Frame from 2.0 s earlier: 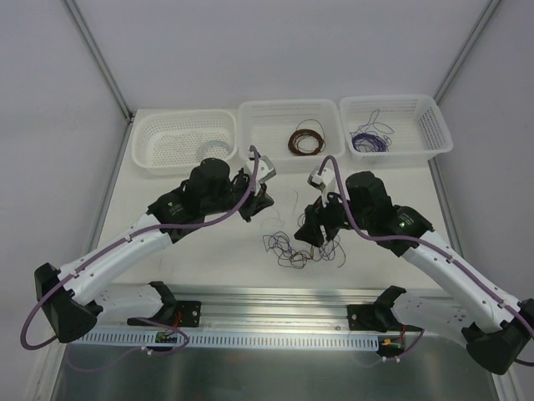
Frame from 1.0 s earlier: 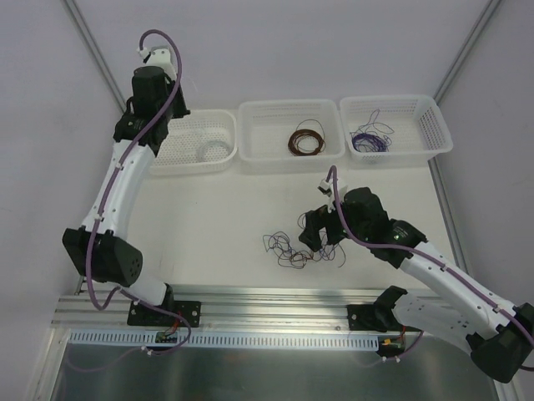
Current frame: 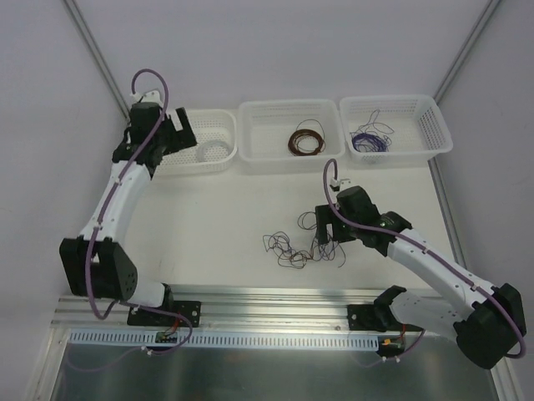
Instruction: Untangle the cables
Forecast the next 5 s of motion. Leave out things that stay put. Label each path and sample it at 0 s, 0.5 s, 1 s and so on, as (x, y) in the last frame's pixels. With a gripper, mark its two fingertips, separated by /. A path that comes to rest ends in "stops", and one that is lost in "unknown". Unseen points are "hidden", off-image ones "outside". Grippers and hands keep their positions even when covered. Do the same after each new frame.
looped brown cable: (310, 232) (308, 235) (301, 243) (304, 236) (304, 227) (301, 216) (297, 205) (290, 206) (289, 211) (283, 209) (311, 182)
thin dark purple cable: (315, 251) (313, 251) (306, 251) (309, 249) (311, 245) (311, 239) (312, 233) (303, 235) (299, 237) (297, 238) (293, 237)
thin brown cable: (288, 249) (288, 249) (286, 250) (288, 250) (290, 247) (291, 241) (293, 235) (292, 233) (292, 235) (288, 237) (279, 239)
thin dark cable: (299, 250) (298, 250) (295, 251) (298, 250) (299, 246) (301, 239) (302, 233) (297, 232) (296, 236) (292, 238) (283, 239)
tangle of dark cables: (302, 249) (301, 249) (297, 250) (299, 249) (300, 245) (301, 239) (302, 232) (297, 231) (296, 236) (292, 237) (284, 238)
robot's left gripper: (166, 145)/(195, 136) (224, 222)/(251, 221) (238, 236)/(264, 235) (245, 239)/(268, 238) (254, 243)/(272, 243) (257, 245)/(271, 245) (257, 240)/(273, 240) (268, 221)/(284, 226) (285, 224)/(301, 234) (284, 223)/(285, 223) (265, 232)/(266, 232)
robot's right gripper: (318, 235)/(344, 230) (307, 245)/(327, 243) (289, 246)/(307, 242) (311, 217)/(326, 217) (307, 221)/(317, 221) (309, 207)/(309, 207) (306, 161)/(306, 161) (292, 190)/(292, 190) (280, 194)/(280, 194) (281, 192)/(281, 192) (316, 163)/(316, 163)

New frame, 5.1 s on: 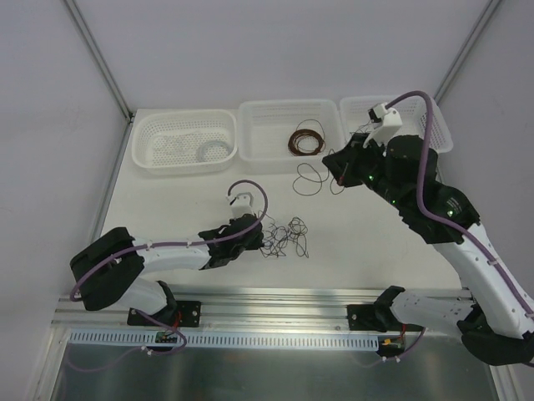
looped brown cable: (316, 177) (325, 167) (289, 140) (266, 139) stops
thin dark purple cable: (292, 236) (288, 239) (288, 239) (288, 239) (288, 239) (288, 239) (288, 239) (288, 239) (287, 240) (288, 235) (300, 216)
robot's left gripper: (261, 234)/(262, 233) (243, 228)/(260, 225) (215, 210)/(243, 212) (210, 212)/(238, 217) (221, 215)/(246, 222) (244, 236)/(268, 245) (251, 245)/(272, 247) (255, 248)/(275, 249) (254, 249)/(273, 249) (256, 244)/(274, 242) (256, 240)/(273, 238)
robot's right gripper: (325, 158)/(325, 158) (333, 146)/(333, 146) (291, 110)/(291, 110) (264, 124)/(281, 120) (290, 156)/(310, 150) (298, 231)/(315, 226) (296, 246)/(305, 244) (292, 251)/(299, 249) (291, 250)/(293, 250) (294, 240)/(294, 240) (326, 197)/(326, 197)

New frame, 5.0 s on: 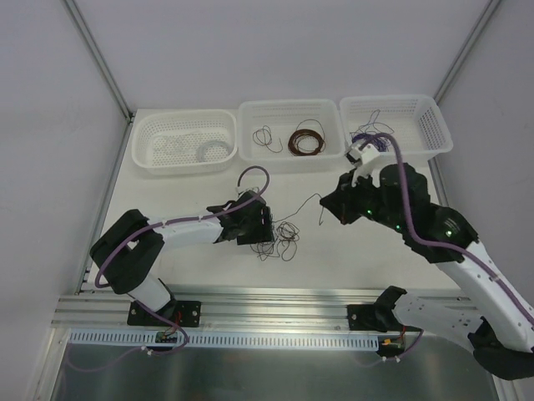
thin dark purple cable: (298, 217) (327, 198) (336, 193) (356, 199) (400, 199) (381, 207) (371, 188) (385, 130) (384, 95) (391, 133) (392, 134)
thin brown cable: (271, 241) (265, 235) (242, 228) (223, 232) (202, 236) (200, 237) stops
thin dark cable: (278, 239) (273, 235) (251, 229) (233, 232) (208, 237) stops
tangle of dark cables: (276, 240) (270, 235) (247, 229) (228, 233) (206, 237) stops
robot's left gripper: (256, 240)/(273, 238) (246, 235)/(263, 231) (213, 233)/(224, 227) (189, 234)/(190, 234) (168, 233)/(168, 233) (177, 225)/(178, 224) (199, 222)/(220, 214) (178, 204)/(206, 203) (170, 207)/(200, 205) (170, 209)/(201, 207) (174, 213)/(204, 210)
robot's right gripper: (323, 199)/(323, 199) (383, 166)/(383, 166) (400, 173)/(400, 173) (430, 177)/(430, 177) (467, 180)/(467, 180) (445, 186)/(445, 186) (383, 170)/(383, 170) (409, 81)/(409, 81) (419, 61)/(419, 61) (414, 91)/(436, 98) (395, 112)/(425, 123)

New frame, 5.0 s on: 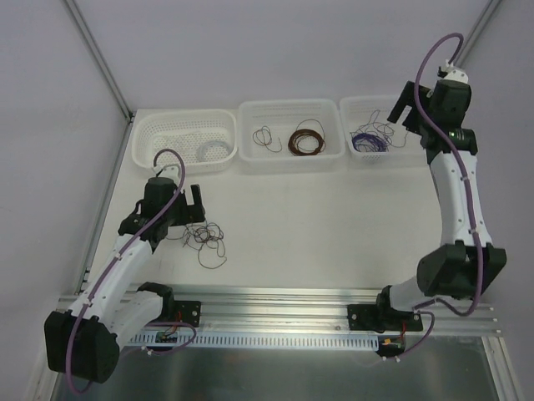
thin brown cable: (196, 237) (202, 241) (260, 238) (273, 235) (275, 235) (275, 236) (275, 235) (265, 226) (242, 202) (222, 187) (204, 199)
thin dark cable: (205, 239) (210, 243) (262, 245) (274, 246) (275, 247) (275, 247) (277, 248) (271, 243) (285, 234) (312, 228) (317, 234)
tangle of dark cables: (202, 239) (209, 243) (261, 246) (273, 247) (275, 248) (275, 249) (277, 250) (272, 245) (290, 244) (335, 238) (361, 237)
robot's left gripper: (174, 213)/(204, 210) (192, 233)/(215, 225) (259, 233)/(263, 234) (256, 230)/(276, 233) (260, 242)/(270, 245) (266, 243)/(272, 246) (270, 234)/(271, 235) (259, 221)/(260, 222) (217, 178)/(219, 178) (161, 158)/(162, 158) (120, 164)/(121, 164)
robot's right gripper: (395, 112)/(425, 123) (332, 197)/(359, 200) (313, 230)/(338, 229) (302, 233)/(326, 230) (295, 234)/(317, 231) (293, 236)/(314, 232) (281, 239)/(303, 236) (277, 243)/(290, 241) (299, 241)/(299, 241) (350, 236)/(350, 236) (377, 237)/(377, 237)

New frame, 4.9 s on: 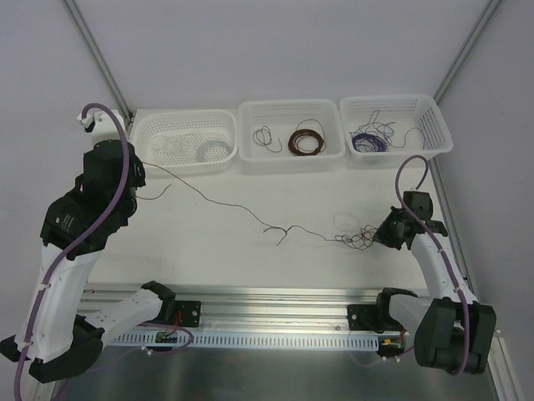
thin brown cable: (204, 199) (202, 201) (217, 220) (231, 234) (236, 239) (237, 239) (239, 237) (222, 231) (181, 214) (182, 179) (221, 155)
thin dark cable: (317, 235) (320, 226) (305, 232) (299, 235) (299, 235) (299, 235) (298, 237) (296, 236) (315, 235) (320, 235) (320, 235)
tangle of dark cables: (358, 237) (378, 232) (352, 242) (341, 247) (341, 248) (341, 248) (341, 248) (343, 248) (349, 246) stops
robot's left gripper: (121, 163)/(123, 163) (96, 182)/(98, 181) (157, 204)/(158, 204) (185, 225)/(205, 221) (223, 227)/(245, 221) (235, 231)/(247, 226) (238, 225)/(238, 225) (206, 211)/(207, 210) (151, 197)/(152, 197) (168, 139)/(169, 139) (232, 71)/(233, 71)
robot's right gripper: (374, 237)/(374, 237) (396, 233)/(396, 233) (364, 233)/(364, 233) (339, 224)/(354, 225) (308, 234)/(331, 228) (293, 241)/(315, 233) (297, 244)/(312, 239) (318, 236)/(318, 236) (346, 225)/(347, 225) (323, 232)/(347, 232) (331, 228)/(358, 228)

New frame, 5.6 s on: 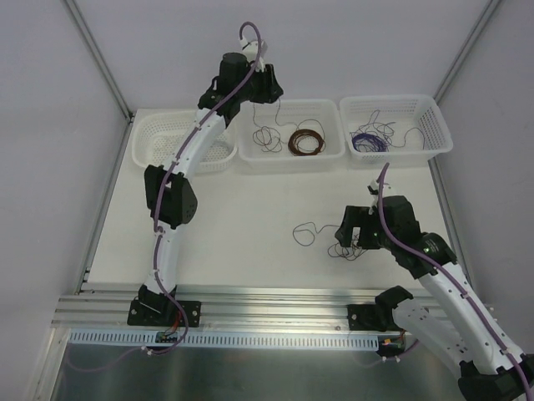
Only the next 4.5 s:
thin dark cable: (320, 235) (320, 235) (320, 235) (316, 235) (299, 236) (288, 236) (283, 234) (254, 225) (192, 207) (170, 198)
tangle of dark cables: (349, 246) (349, 246) (349, 246) (344, 246) (320, 246) (304, 247) (305, 247) (319, 243) (342, 237) (343, 239)
robot's left gripper: (272, 90)/(282, 91) (265, 135)/(291, 140) (250, 220)/(276, 227) (248, 240)/(275, 241) (258, 242)/(285, 237) (273, 231)/(288, 226) (275, 226)/(276, 225) (208, 206)/(209, 205) (142, 191)/(143, 191) (134, 187)/(135, 186)
robot's right gripper: (337, 234)/(365, 234) (346, 233)/(375, 235) (341, 239)/(369, 243) (344, 242)/(363, 247) (318, 247)/(318, 247) (312, 246)/(312, 246) (312, 247)/(312, 247) (330, 242)/(330, 242) (352, 239)/(352, 239) (350, 239)/(350, 239)

